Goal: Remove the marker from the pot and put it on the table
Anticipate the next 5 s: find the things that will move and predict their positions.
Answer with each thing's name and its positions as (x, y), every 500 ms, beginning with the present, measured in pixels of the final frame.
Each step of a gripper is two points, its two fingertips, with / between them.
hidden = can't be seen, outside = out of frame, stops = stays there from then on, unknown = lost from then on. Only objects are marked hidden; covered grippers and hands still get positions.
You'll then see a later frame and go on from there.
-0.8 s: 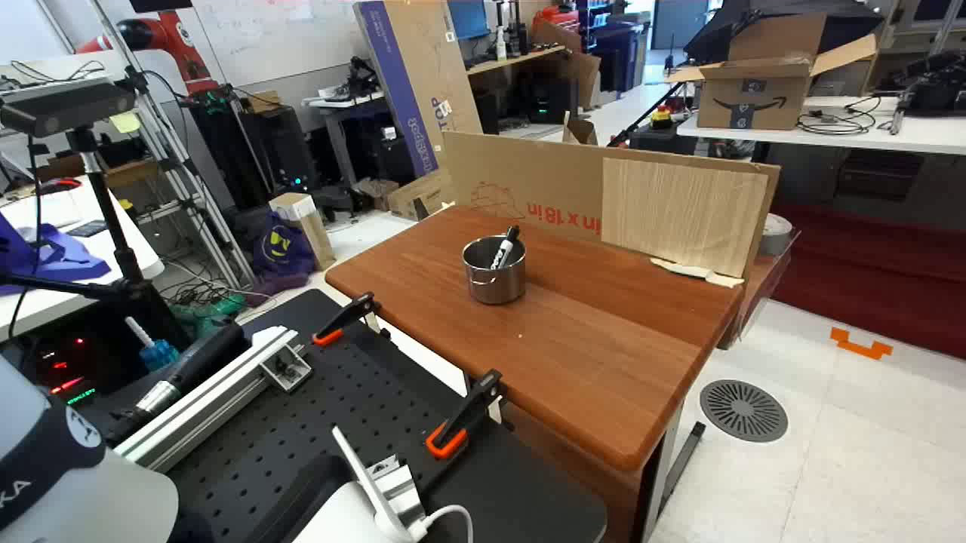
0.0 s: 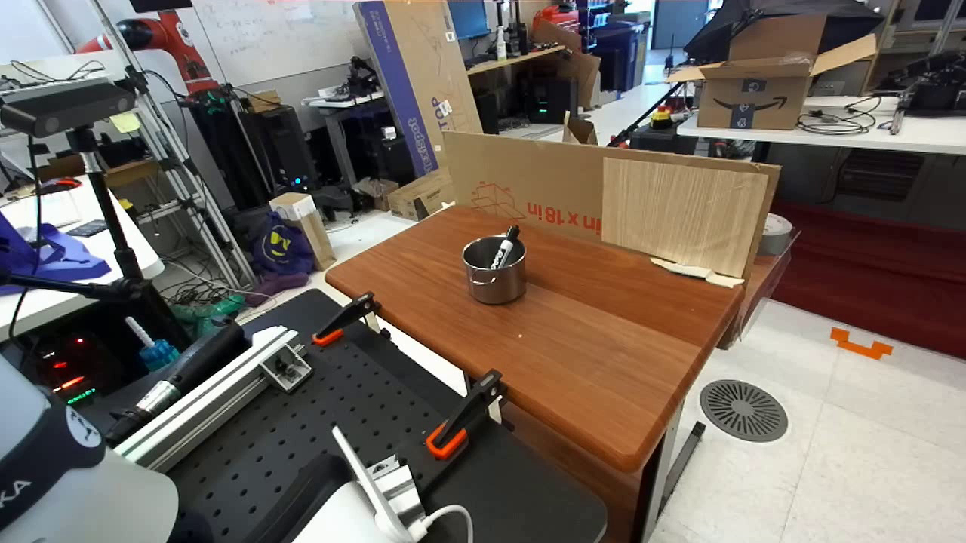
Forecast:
black and white marker: (500, 258) (500, 258) (500, 258) (500, 258) (500, 258) (500, 258) (500, 258) (500, 257) (504, 252) (508, 246) (506, 219)
gripper: outside (605, 24)/(524, 44) (578, 111)/(515, 112) (546, 151)/(494, 145) (531, 192)/(483, 182) (531, 215)/(485, 203) (531, 233)/(486, 220) (522, 236)/(501, 230) (521, 233)/(512, 231) (531, 228)/(522, 226) (533, 195)/(523, 193)

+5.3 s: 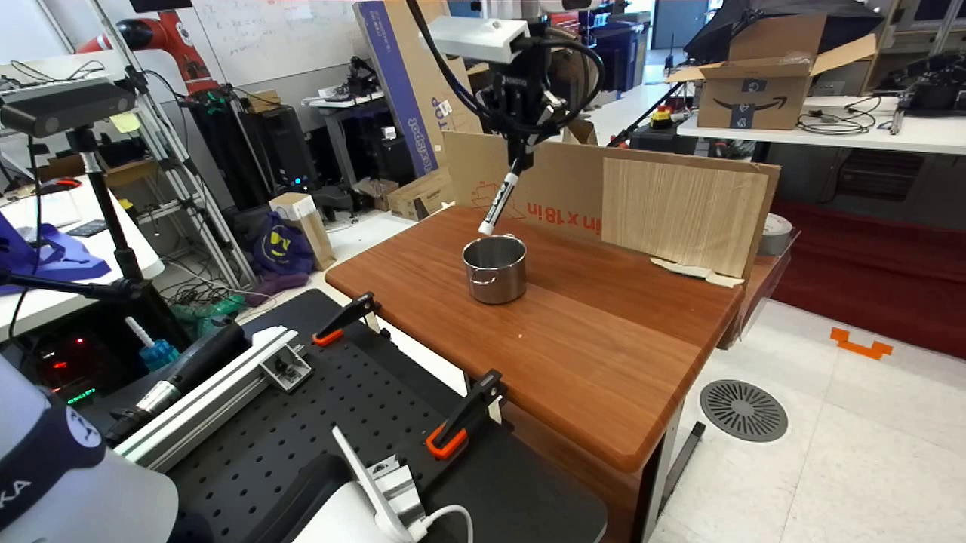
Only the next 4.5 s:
black and white marker: (503, 195) (474, 182) (469, 190) (465, 200) (463, 211) (467, 227) (471, 243) (477, 249) stops
gripper: (527, 168)/(518, 165) (500, 160)/(492, 156) (496, 160)/(489, 155) (491, 177)/(484, 172) (481, 198)/(475, 193) (481, 217)/(475, 213) (489, 235)/(484, 232) (508, 242)/(503, 239) (510, 244)/(504, 241) (519, 246)/(498, 236)

